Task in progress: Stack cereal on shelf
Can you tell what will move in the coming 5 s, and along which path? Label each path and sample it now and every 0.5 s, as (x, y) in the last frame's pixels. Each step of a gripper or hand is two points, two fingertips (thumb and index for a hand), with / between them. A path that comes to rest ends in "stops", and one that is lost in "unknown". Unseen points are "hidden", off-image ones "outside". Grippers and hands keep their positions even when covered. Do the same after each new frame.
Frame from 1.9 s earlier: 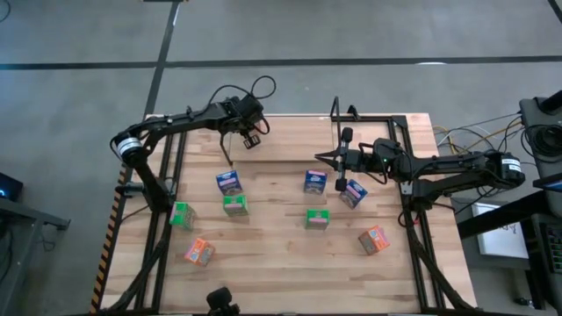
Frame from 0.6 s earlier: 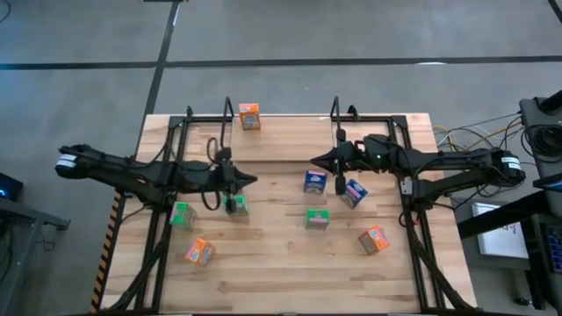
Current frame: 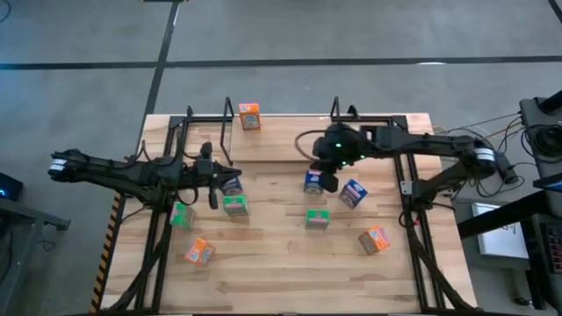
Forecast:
blue cereal box: (315, 182) (315, 182) (315, 182) (315, 182) (315, 182) (314, 182) (297, 162) (286, 144) (286, 129) (285, 122) (284, 120)
human hand: outside outside outside outside outside outside outside outside (316, 313)/(324, 303) (320, 310)/(323, 297) (324, 308)/(322, 291)
robot's right gripper: (310, 169)/(310, 169) (315, 177)/(315, 176) (316, 179)/(316, 167) (314, 184)/(317, 169) (313, 185)/(315, 173) (313, 183)/(315, 175) (299, 167)/(300, 159) (285, 146)/(286, 138) (287, 127)/(287, 120) (286, 120)/(287, 113) (285, 118)/(285, 111)

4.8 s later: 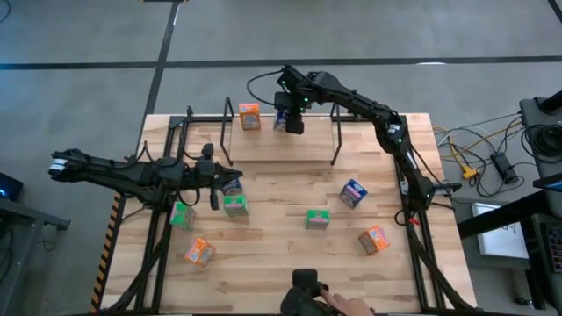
human hand: (323, 307)/(322, 291) (324, 309)/(323, 289) (326, 310)/(323, 287) outside outside outside (320, 314)/(325, 308) outside (332, 313)/(333, 302) outside outside
robot's right gripper: (285, 119)/(285, 111) (285, 120)/(285, 110) (284, 119)/(286, 106) (288, 124)/(290, 116) (291, 130)/(291, 129) (288, 125)/(288, 125) (288, 123)/(288, 122) (301, 125)/(301, 125) (294, 122)/(294, 121) (302, 129)/(302, 129) (281, 140)/(281, 140)

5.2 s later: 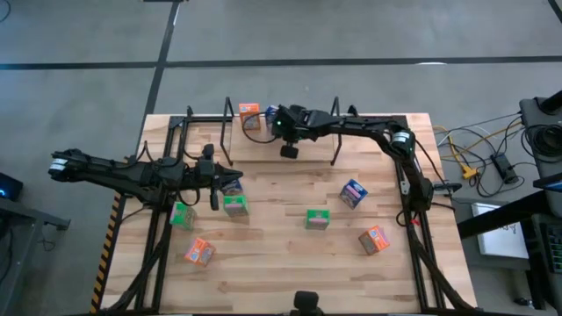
robot's right gripper: (286, 133)/(286, 133) (280, 138)/(280, 137) (275, 122)/(275, 122) (279, 116)/(279, 116) (281, 118)/(281, 118) (271, 119)/(271, 119) stops

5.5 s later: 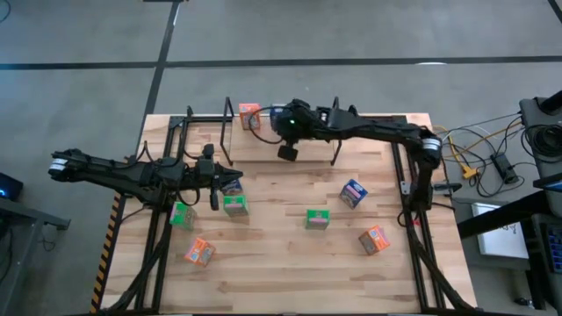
robot's right gripper: (279, 132)/(279, 131) (300, 170)/(300, 169) (318, 199)/(318, 199) (318, 206)/(318, 205) (318, 224)/(317, 208) (320, 221)/(319, 203) (320, 220)/(320, 203) (321, 225)/(321, 207) stops

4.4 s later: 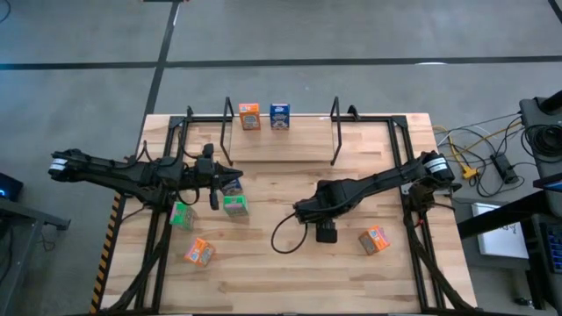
green cereal box: (317, 219) (317, 219) (317, 219) (316, 218) (316, 218) (309, 188) (302, 158) (309, 126) (318, 116) stops
robot's right gripper: (321, 223)/(321, 210) (321, 223)/(321, 210) (318, 223)/(318, 210) (318, 222)/(318, 211) (318, 221)/(318, 211) (312, 211)/(311, 202) (303, 162)/(303, 154) (312, 123)/(312, 115) (317, 114)/(317, 106) (316, 118)/(316, 111) (314, 120)/(314, 112)

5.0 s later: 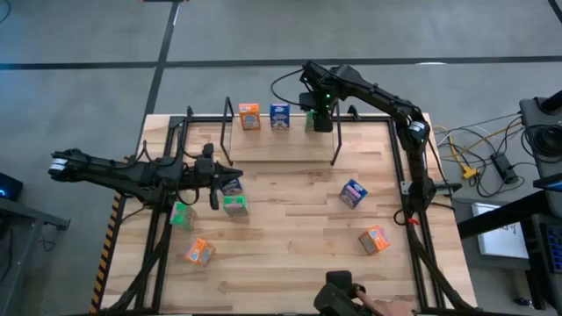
human hand: (354, 301)/(357, 292) (352, 299)/(357, 289) (351, 302)/(357, 292) (350, 305)/(356, 296) (347, 309)/(354, 301) (345, 313)/(352, 307) (344, 314)/(350, 310) outside outside outside outside
robot's right gripper: (314, 120)/(314, 112) (311, 118)/(311, 109) (311, 118)/(311, 107) (305, 115)/(306, 107) (306, 127)/(306, 127) (311, 124)/(311, 124) (308, 124)/(308, 124) (309, 123)/(309, 123) (311, 124)/(311, 124) (303, 127)/(303, 127) (304, 122)/(304, 122)

